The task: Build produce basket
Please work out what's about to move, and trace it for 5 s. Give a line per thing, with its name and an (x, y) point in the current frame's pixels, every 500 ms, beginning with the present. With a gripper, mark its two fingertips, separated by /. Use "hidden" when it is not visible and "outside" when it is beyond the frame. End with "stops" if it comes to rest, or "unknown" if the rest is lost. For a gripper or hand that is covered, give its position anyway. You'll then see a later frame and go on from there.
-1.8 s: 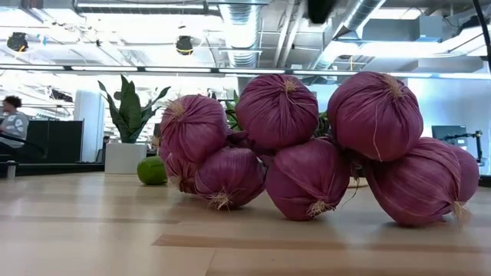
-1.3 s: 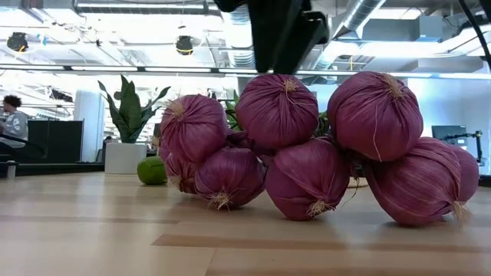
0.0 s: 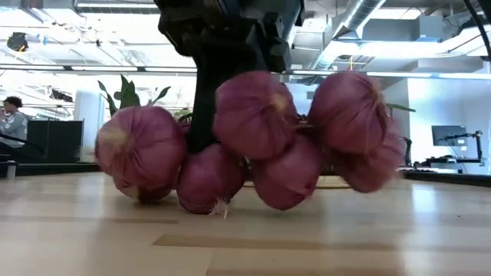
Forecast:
bunch of red onions: (250, 143) hidden hidden hidden (261, 107) (267, 103) (276, 106) (278, 112) stops
robot's left gripper: outside outside outside outside outside outside outside (144, 4)/(143, 2) (146, 119)/(147, 123) (161, 134)/(166, 133) (149, 161)/(154, 161)
robot's right gripper: (206, 164)/(214, 167) (257, 15)/(258, 17) outside (248, 56)/(249, 57) (240, 124)/(241, 124) (244, 106)/(251, 109) (254, 58)/(262, 67) outside outside outside outside

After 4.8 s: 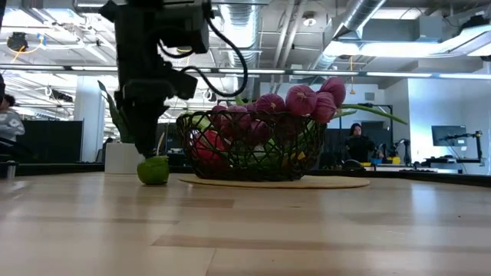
green lime: (153, 170) (160, 169) (159, 169) (195, 80) (233, 12) (268, 40) (272, 99) hidden hidden hidden hidden
robot's left gripper: (144, 152)/(148, 155) (162, 162)/(167, 160) (157, 167)/(161, 166) (161, 121)/(161, 120) outside (268, 40)/(268, 40) (270, 105)/(270, 105) (263, 114)/(264, 113) (250, 100)/(256, 97) (202, 35)/(202, 25) outside

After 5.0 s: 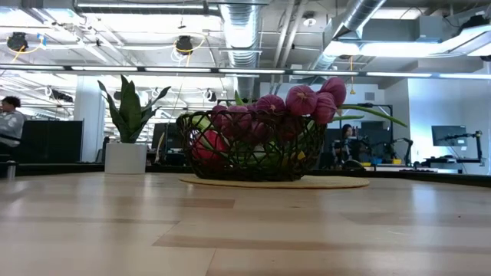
robot's left gripper: outside outside outside (149, 24)/(149, 24) (134, 34)/(134, 34) (136, 72)/(136, 72) (134, 76)/(134, 76) (119, 63)/(119, 63) (106, 61)/(106, 61) (107, 66)/(107, 66) (107, 66)/(107, 66)
robot's right gripper: outside outside outside outside (339, 19)/(339, 19) (364, 59)/(364, 59) (394, 31)/(393, 32) (400, 53)/(400, 53) (389, 66)/(389, 66) (385, 74)/(384, 74) (385, 73)/(384, 74)

